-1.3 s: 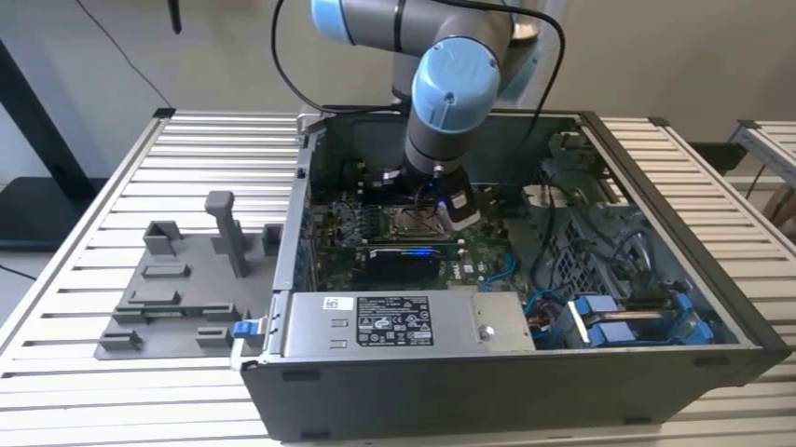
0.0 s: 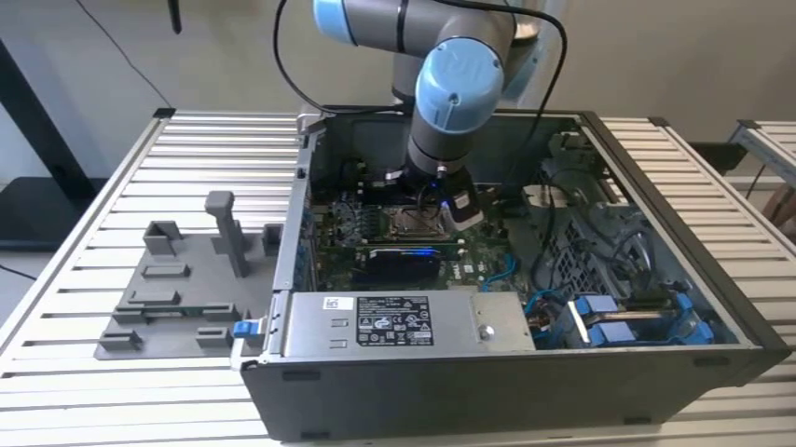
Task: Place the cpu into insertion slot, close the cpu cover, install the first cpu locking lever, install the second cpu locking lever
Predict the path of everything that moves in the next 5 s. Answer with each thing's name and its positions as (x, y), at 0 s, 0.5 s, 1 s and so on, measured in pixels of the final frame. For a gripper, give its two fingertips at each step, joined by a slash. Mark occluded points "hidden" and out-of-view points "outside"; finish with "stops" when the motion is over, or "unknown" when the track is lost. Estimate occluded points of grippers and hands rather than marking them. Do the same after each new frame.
gripper: (421, 205)/(421, 205) (422, 205)/(422, 205) (422, 204)/(422, 204) (422, 203)/(422, 203) (423, 199)/(422, 199) (424, 189)/(423, 189) (425, 181)/(424, 181) (425, 177)/(425, 177) (427, 168)/(426, 168) (428, 172)/(427, 172) (428, 181)/(428, 181)

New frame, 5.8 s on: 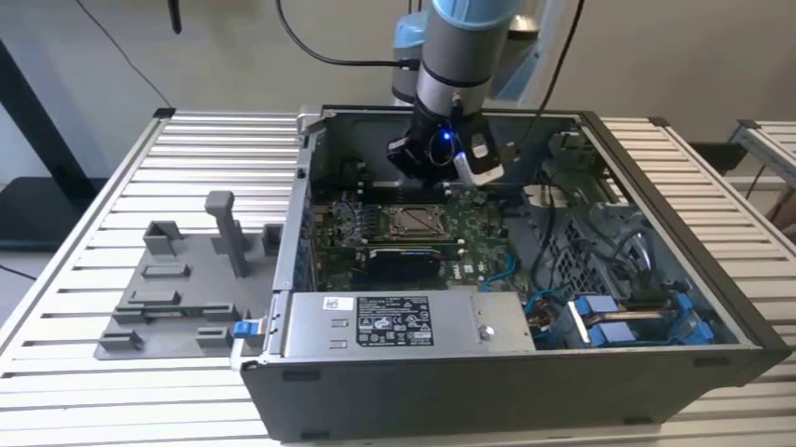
gripper: (427, 192)/(427, 192) (420, 196)/(420, 196) (414, 199)/(414, 199) (414, 208)/(413, 208) (413, 209)/(412, 209) (411, 209)/(411, 209) (406, 210)/(406, 210) (401, 211)/(400, 211) (396, 214)/(395, 214) (395, 212)/(395, 212) (396, 205)/(396, 205)

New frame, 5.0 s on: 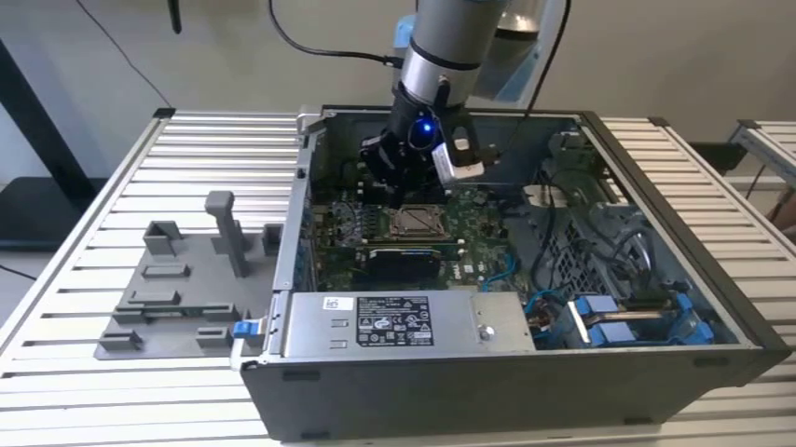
gripper: (396, 205)/(396, 205) (410, 205)/(409, 205) (413, 208)/(412, 208) (412, 213)/(411, 213) (406, 218)/(405, 218) (400, 223)/(400, 223) (399, 226)/(398, 226) stops

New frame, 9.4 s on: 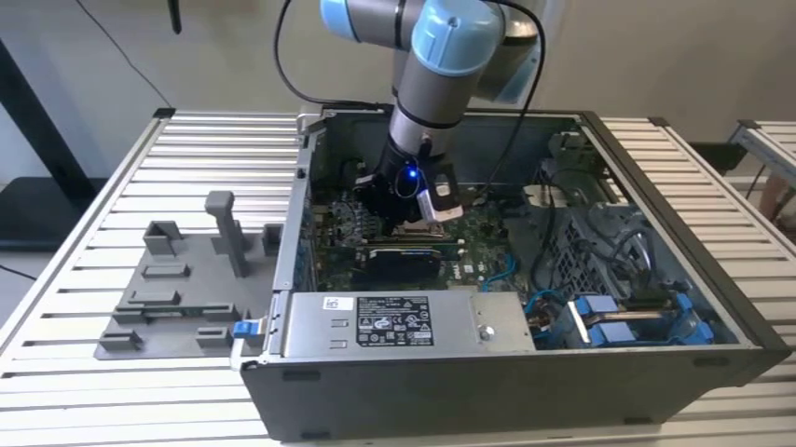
gripper: (387, 234)/(387, 234) (387, 235)/(387, 235) (387, 236)/(387, 236) (387, 236)/(387, 236) (387, 237)/(387, 237) (387, 237)/(387, 237) (387, 238)/(387, 238) (388, 239)/(387, 239) (388, 231)/(388, 231) (389, 220)/(388, 220) (390, 210)/(389, 210)

